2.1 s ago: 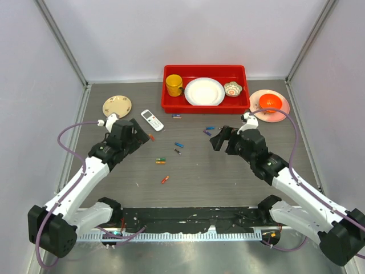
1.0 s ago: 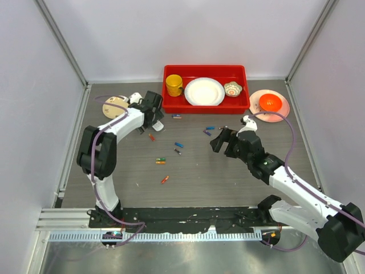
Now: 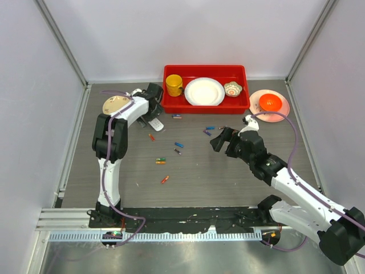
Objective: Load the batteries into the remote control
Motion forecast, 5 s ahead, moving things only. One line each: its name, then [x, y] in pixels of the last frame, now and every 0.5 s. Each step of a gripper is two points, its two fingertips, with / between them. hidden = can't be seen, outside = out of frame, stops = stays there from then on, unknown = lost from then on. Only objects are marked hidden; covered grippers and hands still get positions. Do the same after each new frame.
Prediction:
white remote control: [152, 120] [152, 120] [149, 122] [150, 122] [171, 145] [183, 153] [195, 159] [199, 154] [202, 150] [204, 150] [206, 150]
robot's left gripper: [145, 126]/[156, 115] [145, 127]/[155, 119] [145, 126]/[152, 120] [146, 120]/[153, 114] [169, 150]/[174, 147] [185, 157]/[188, 156] [196, 159]/[199, 158] [199, 153]/[201, 153] [203, 149]/[205, 148] [206, 149]/[207, 149] [207, 149]/[208, 149]
robot's right gripper: [211, 142]/[228, 146] [212, 142]/[229, 146] [212, 142]/[229, 146] [216, 139]/[233, 144] [217, 142]/[234, 146] [211, 156]/[224, 156] [206, 168]/[216, 168] [204, 166]/[209, 164] [201, 164]/[204, 164] [200, 161]/[201, 160] [200, 162]/[199, 162]

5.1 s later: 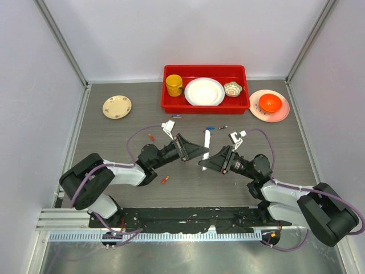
white remote control: [206, 150] [206, 152] [207, 149] [210, 147] [213, 145] [211, 146] [210, 147] [210, 147] [205, 147] [188, 140] [184, 144]
white battery cover: hidden hidden [208, 155] [211, 152] [214, 150] [212, 152] [212, 152] [211, 153] [207, 152] [192, 146] [188, 149]
robot's left gripper: [207, 149]/[208, 148] [207, 149]/[208, 148] [193, 139]/[195, 137] [182, 133]/[195, 130] [194, 136]/[207, 135] [207, 138]/[217, 138] [210, 138]/[217, 138] [213, 140]/[216, 140] [206, 141]/[209, 140] [187, 132]/[190, 131] [183, 137]/[185, 136]
robot's right gripper: [200, 162]/[199, 162] [200, 165]/[199, 164] [200, 164]/[204, 161] [208, 157]/[217, 153] [210, 159]/[219, 155] [209, 161]/[218, 157] [208, 161]/[217, 157] [208, 161]/[217, 157] [203, 161]/[217, 155] [200, 154]/[213, 153] [199, 151]/[210, 152]

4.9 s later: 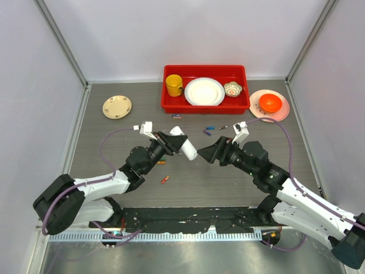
white remote control: [184, 143] [185, 146] [184, 157] stops
white battery cover: [188, 149] [189, 151] [186, 161] stops
robot's left gripper: [183, 136]/[186, 135] [185, 138]/[188, 138] [184, 150]/[189, 151] [182, 147]/[186, 147] [181, 145]/[184, 145] [181, 146]/[185, 147] [181, 147]/[185, 147] [181, 147]/[185, 148] stops
robot's right gripper: [198, 151]/[209, 152] [202, 152]/[213, 153] [201, 156]/[210, 158] [199, 161]/[203, 164] [194, 161]/[197, 164] [192, 161]/[194, 164] [191, 164]/[194, 168] stops

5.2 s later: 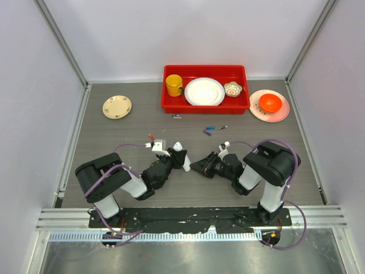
white remote control: [182, 157] [182, 156] [182, 156] [182, 155] [181, 156] [180, 156] [180, 157] [178, 154] [175, 153] [167, 159] [159, 157]
white battery cover: [185, 162] [185, 161] [185, 161] [186, 160] [187, 160] [188, 160] [196, 167] [201, 172] stops
robot's left gripper: [182, 150]/[186, 150] [182, 150]/[186, 150] [182, 150]/[186, 150] [181, 148]/[185, 149] [180, 149]/[184, 149] [179, 149]/[183, 149] [180, 150]/[184, 150] [175, 150]/[179, 150] [172, 130]/[175, 130] [166, 154]/[167, 154] [160, 147]/[161, 146]
robot's right gripper: [190, 165]/[191, 167] [190, 165]/[191, 166] [190, 165]/[191, 166] [191, 164]/[192, 165] [193, 164]/[193, 165] [194, 163]/[195, 163] [198, 165]/[199, 165] [199, 161]/[203, 163] [206, 140]/[215, 141] [205, 153]/[217, 150] [185, 163]/[197, 158]

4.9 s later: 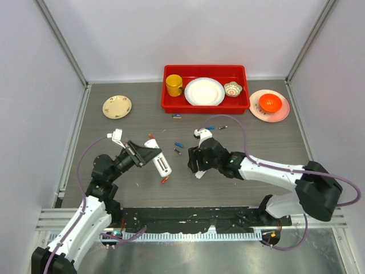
white remote control: [159, 158] [159, 155] [159, 158] [160, 159] [160, 159] [161, 160] [161, 162] [167, 165] stops
robot's left gripper: [159, 149]/[160, 149] [160, 146]/[160, 146] [161, 149]/[161, 149] [162, 151]/[162, 151] [162, 150]/[163, 150] [163, 150]/[163, 150] [163, 153]/[163, 153] [169, 156]/[169, 156] [171, 156]/[171, 156] [169, 155]/[169, 156] [168, 159]/[168, 159]
robot's right gripper: [189, 165]/[201, 160] [175, 153]/[184, 148] [177, 152]/[183, 149] [181, 140]/[189, 137] [179, 145]/[186, 142] [178, 144]/[183, 142] [184, 144]/[185, 143] [194, 141]/[196, 141] [204, 147]/[205, 147] [201, 147]/[201, 145] [202, 151]/[202, 150]

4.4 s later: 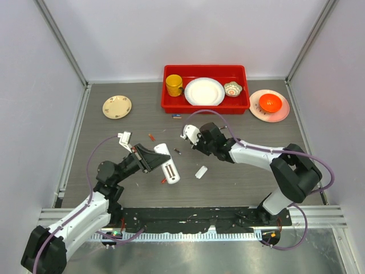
white remote control: [167, 163] [166, 165] [166, 166] [166, 167] [167, 166] [167, 167] [167, 167] [166, 168] [167, 167] [176, 163] [187, 162]
robot's left gripper: [169, 155]/[169, 155] [168, 159]/[168, 159] [168, 158]/[168, 159] [168, 158]/[168, 159] [168, 158]/[168, 158] [168, 159]/[168, 158] [168, 159]/[168, 159] [167, 159]/[168, 159] [168, 160]/[168, 159] [178, 154]/[179, 153] [193, 156]/[193, 155]
robot's right gripper: [201, 146]/[201, 144] [202, 151]/[202, 150] [201, 154]/[202, 145] [200, 131]/[207, 123] [192, 143]/[209, 142] [197, 151]/[213, 151] [197, 150]/[211, 150] [196, 150]/[209, 149] [199, 151]/[209, 150] [198, 152]/[207, 146] [204, 169]/[209, 158]

